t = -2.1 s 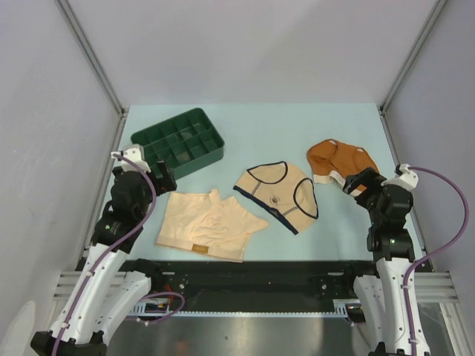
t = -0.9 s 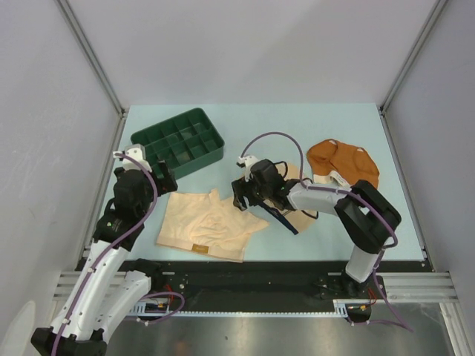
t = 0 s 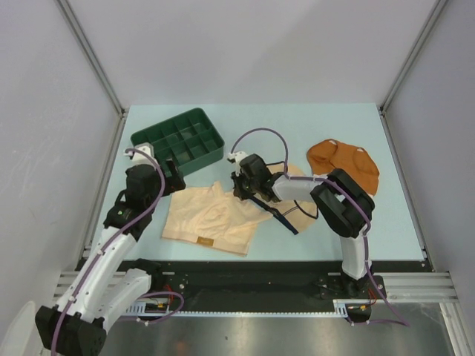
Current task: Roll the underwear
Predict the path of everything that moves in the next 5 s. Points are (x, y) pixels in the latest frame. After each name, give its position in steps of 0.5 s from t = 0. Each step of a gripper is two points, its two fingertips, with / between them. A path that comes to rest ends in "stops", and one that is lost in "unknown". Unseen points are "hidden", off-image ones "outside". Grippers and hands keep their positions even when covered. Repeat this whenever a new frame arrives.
peach boxer underwear: (215, 218) (228, 202) (236, 193) (237, 197) (237, 201) (236, 204) stops
robot's left gripper: (156, 180)/(181, 173) (179, 193)/(200, 187) (192, 200)/(209, 195) (199, 190)/(215, 185) (204, 181)/(221, 177) (196, 163)/(216, 158) (202, 217)/(222, 214) (204, 236)/(221, 232) (206, 238)/(220, 234) (208, 245)/(222, 241) (217, 248)/(226, 245)
robot's right gripper: (236, 193)/(236, 193) (263, 174)/(263, 174) (257, 188)/(268, 185) (255, 217)/(264, 215) (235, 240)/(243, 237) (235, 229)/(248, 223) (264, 235)/(275, 233) (263, 240)/(273, 239) (261, 246)/(269, 244) (265, 243)/(265, 243) (270, 243)/(270, 243)

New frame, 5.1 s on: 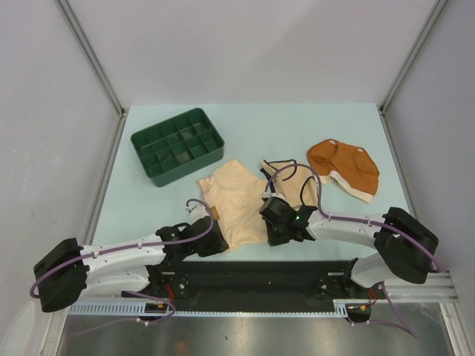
peach boxer underwear: (237, 205) (237, 205) (235, 207) (232, 209) (229, 211) (230, 204) (231, 199) (231, 194) stops
robot's left gripper: (218, 248)/(227, 246) (221, 251)/(230, 248) (225, 252)/(225, 252) (212, 260)/(212, 260) (209, 250)/(209, 250) (206, 227)/(206, 227) (200, 208)/(200, 208) (195, 190)/(195, 190) (193, 190)/(193, 190) (187, 186)/(201, 179) (191, 189)/(205, 182)
robot's right gripper: (270, 242)/(270, 242) (276, 239)/(276, 239) (276, 239)/(276, 239) (272, 249)/(272, 249) (262, 235)/(262, 235) (254, 208)/(254, 208) (250, 189)/(250, 189) (247, 172)/(247, 172) (243, 167)/(243, 167) (242, 168)/(243, 167) (232, 164)/(248, 159)

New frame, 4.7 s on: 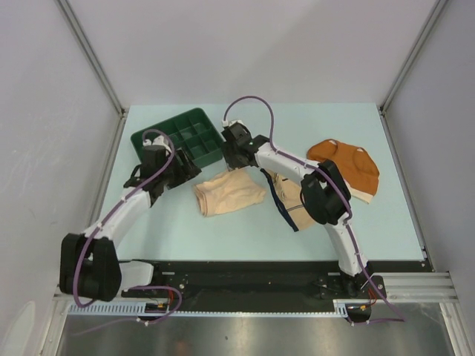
peach boxer underwear: (230, 193) (230, 192) (230, 191) (229, 191) (228, 191) (227, 191) (227, 191) (228, 189) (229, 186) stops
robot's left gripper: (185, 178)/(200, 170) (197, 194)/(209, 188) (201, 198)/(210, 194) (202, 194)/(202, 194) (199, 196)/(199, 196) (198, 194)/(198, 194) (198, 194)/(198, 194) (192, 194)/(200, 191) (183, 195)/(199, 189) (187, 189)/(203, 183) (197, 187)/(208, 183)
robot's right gripper: (233, 166)/(248, 161) (245, 179)/(256, 176) (254, 192)/(263, 190) (262, 192)/(263, 192) (265, 191)/(265, 191) (262, 194)/(271, 191) (258, 197)/(268, 196) (260, 196)/(263, 196) (263, 189)/(264, 188) (255, 166)/(266, 162) (249, 167)/(265, 169)

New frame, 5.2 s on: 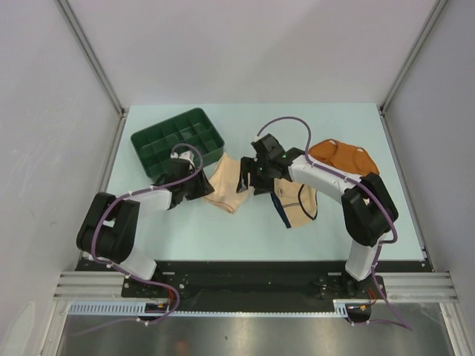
peach boxer underwear: (229, 183) (232, 185) (233, 187) (233, 188) (233, 188) (231, 189) (227, 193) (223, 198) (224, 198) (228, 198) (234, 198)
robot's left gripper: (203, 192)/(213, 189) (207, 207)/(217, 204) (203, 209)/(214, 206) (206, 208)/(216, 205) (212, 206)/(215, 205) (213, 207)/(213, 207) (205, 213)/(205, 213) (203, 216)/(203, 216) (205, 214)/(205, 214) (217, 210)/(217, 210) (235, 212)/(235, 212)
robot's right gripper: (239, 191)/(255, 193) (241, 204)/(258, 208) (241, 207)/(255, 210) (247, 211)/(250, 212) (247, 212)/(250, 212) (248, 212)/(249, 212) (242, 218)/(244, 218) (240, 220)/(242, 220) (240, 221)/(251, 221) (243, 222)/(255, 221) (243, 221)/(255, 221)

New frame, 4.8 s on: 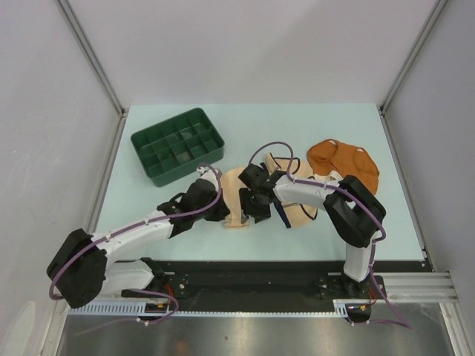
peach boxer underwear: (232, 198) (237, 198) (241, 198) stops
robot's left gripper: (229, 211)/(229, 211) (237, 213)/(237, 213) (248, 214)/(248, 214) (255, 215)/(255, 215) (247, 207)/(265, 210) (214, 197)/(233, 195) (203, 199)/(221, 196) (211, 185)/(228, 182) (217, 181)/(232, 178) (225, 177)/(228, 177) (231, 172)/(231, 172)
robot's right gripper: (243, 222)/(255, 221) (246, 218)/(261, 217) (258, 212)/(275, 211) (266, 209)/(284, 208) (271, 204)/(290, 204) (250, 213)/(267, 211) (252, 217)/(265, 215) (258, 218)/(258, 218) stops

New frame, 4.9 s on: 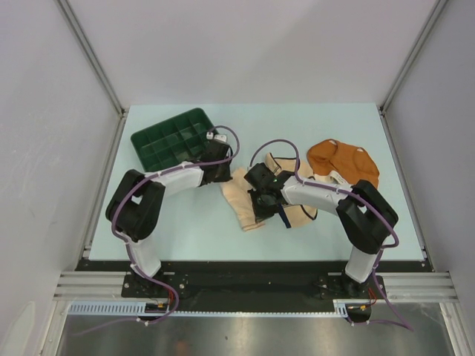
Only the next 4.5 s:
robot's left gripper: (227, 177)/(228, 177) (237, 165)/(238, 165) (227, 184)/(236, 185) (229, 184)/(236, 184) (230, 188)/(233, 188) (234, 181)/(234, 181) (244, 176)/(244, 176) (249, 180)/(249, 180) (250, 180)/(250, 180) (243, 169)/(260, 173)
robot's right gripper: (258, 220)/(258, 220) (260, 222)/(260, 222) (260, 222)/(260, 222) (260, 222)/(260, 222) (260, 223)/(260, 223) (260, 222)/(260, 222) (262, 222)/(262, 222) (265, 223)/(266, 223) (263, 223)/(271, 222) (265, 224)/(265, 224)

